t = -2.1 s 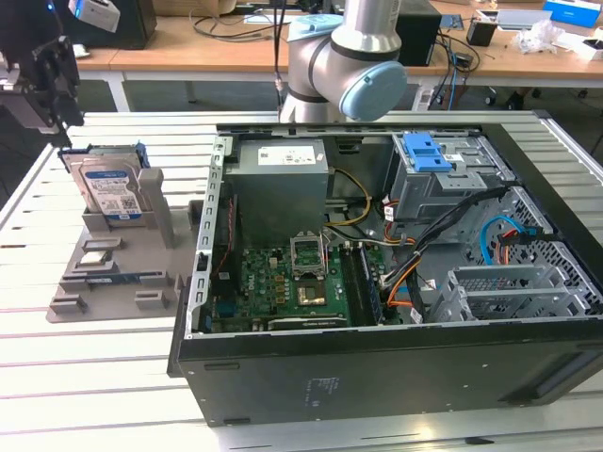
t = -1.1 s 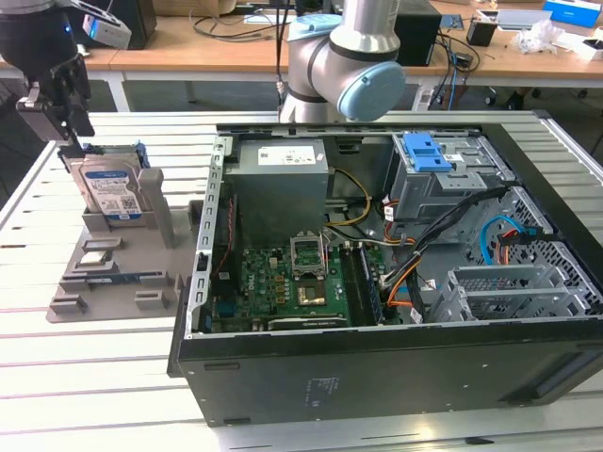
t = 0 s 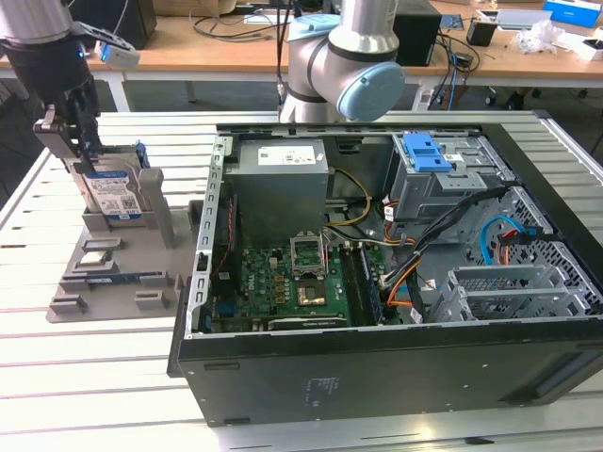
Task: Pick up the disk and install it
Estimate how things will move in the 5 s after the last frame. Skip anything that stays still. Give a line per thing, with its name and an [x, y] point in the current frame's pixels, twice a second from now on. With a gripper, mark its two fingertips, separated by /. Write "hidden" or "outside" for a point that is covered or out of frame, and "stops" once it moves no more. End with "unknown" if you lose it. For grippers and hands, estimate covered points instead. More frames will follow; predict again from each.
hard disk in blue caddy: [113, 186] [113, 186] [113, 186] [113, 186] [114, 185] [114, 185] [114, 185] [112, 181] [110, 176] [107, 170] [105, 165]
gripper: [94, 152]/[86, 172] [98, 159]/[91, 179] [100, 164]/[93, 184] [101, 164]/[93, 184] [100, 168]/[95, 181] [100, 169]/[95, 181] [100, 169]/[95, 181] [98, 164]/[93, 177] [96, 159]/[91, 172] [93, 152]/[88, 165] [90, 146]/[85, 158]

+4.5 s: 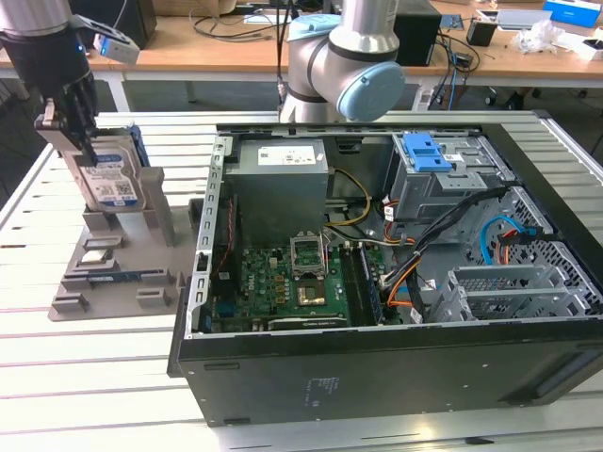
hard disk in blue caddy: [107, 170] [105, 165] [103, 159] [100, 153] [98, 146] [96, 138] [93, 130] [89, 122] [86, 114] [82, 104] [79, 93]
gripper: [93, 152]/[88, 165] [90, 146]/[85, 158] [87, 139]/[82, 151] [85, 133]/[79, 145] [82, 126]/[76, 138] [78, 117]/[72, 128] [74, 108]/[68, 120] [71, 101]/[65, 112] [68, 93]/[61, 105] [62, 80]/[55, 91] [58, 70]/[51, 81]

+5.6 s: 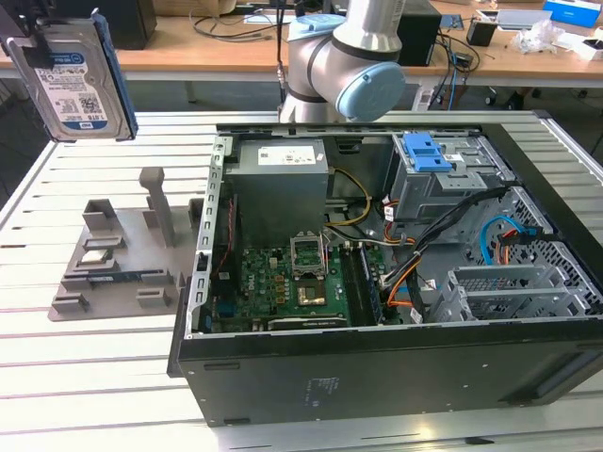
hard disk in blue caddy: [74, 81] [71, 72] [68, 63] [65, 55] [62, 49] [59, 42] [59, 40] [60, 40] [81, 39] [97, 39] [113, 39]
gripper: [52, 56]/[45, 67] [49, 47]/[41, 58] [44, 37]/[36, 47] [40, 27]/[31, 37] [37, 19]/[28, 29] [34, 11]/[24, 21] [34, 11]/[24, 21] [38, 11]/[29, 21] [56, 11]/[48, 21] [76, 12]/[68, 21] [92, 12]/[86, 22]

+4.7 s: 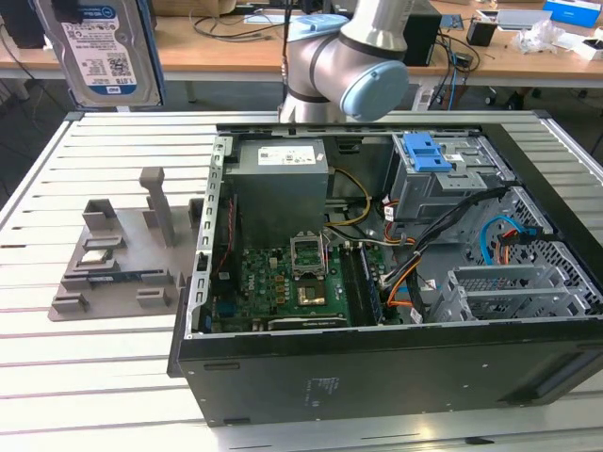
hard disk in blue caddy: [103, 39] [120, 39] [138, 39] [158, 39] [177, 40] [196, 40] [214, 40] [230, 40] [248, 40] [269, 40] [286, 40]
gripper: [82, 12]/[75, 21] [99, 12]/[92, 22] [117, 12]/[111, 22] [139, 13]/[134, 22] [161, 13]/[157, 23] [180, 13]/[177, 23] [198, 14]/[197, 23] [216, 14]/[215, 24] [238, 14]/[238, 24] [255, 15]/[256, 24] [274, 15]/[276, 25]

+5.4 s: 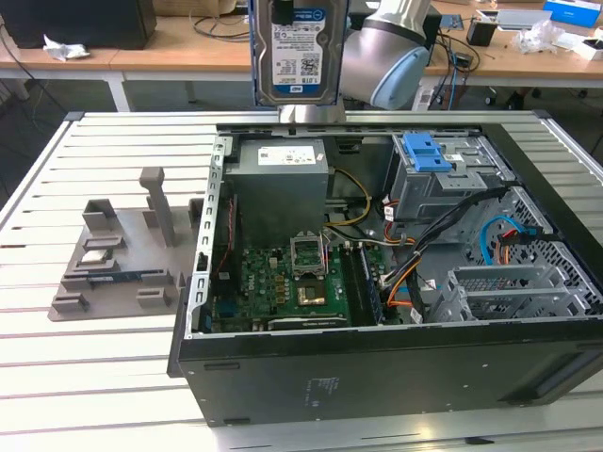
hard disk in blue caddy: [299, 40] [305, 42] [311, 44] [319, 47] [326, 50] [334, 52] [340, 54] [345, 56] [350, 57] [354, 59] [360, 61]
gripper: [284, 15]/[286, 25] [293, 17]/[295, 27] [299, 20]/[301, 29] [309, 23]/[312, 33] [316, 25]/[319, 35] [322, 27]/[326, 38] [327, 29]/[331, 39] [332, 31]/[337, 41] [337, 32]/[341, 43] [342, 34]/[346, 45] [346, 35]/[351, 47]

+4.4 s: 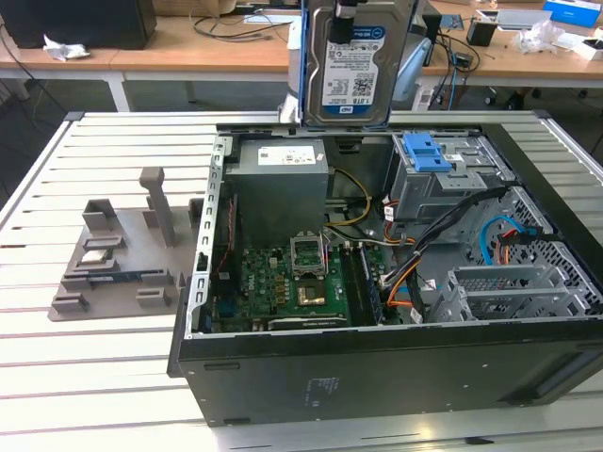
hard disk in blue caddy: [353, 58] [358, 60] [364, 62] [369, 64] [374, 66] [382, 69] [389, 71] [395, 73] [401, 75] [407, 77] [412, 79]
gripper: [341, 34]/[345, 45] [345, 35]/[350, 46] [351, 37]/[356, 49] [356, 39]/[361, 50] [361, 41]/[367, 52] [370, 43]/[376, 55] [376, 46]/[383, 58] [384, 49]/[391, 61] [389, 51]/[397, 64] [394, 53]/[402, 66] [399, 55]/[407, 68]

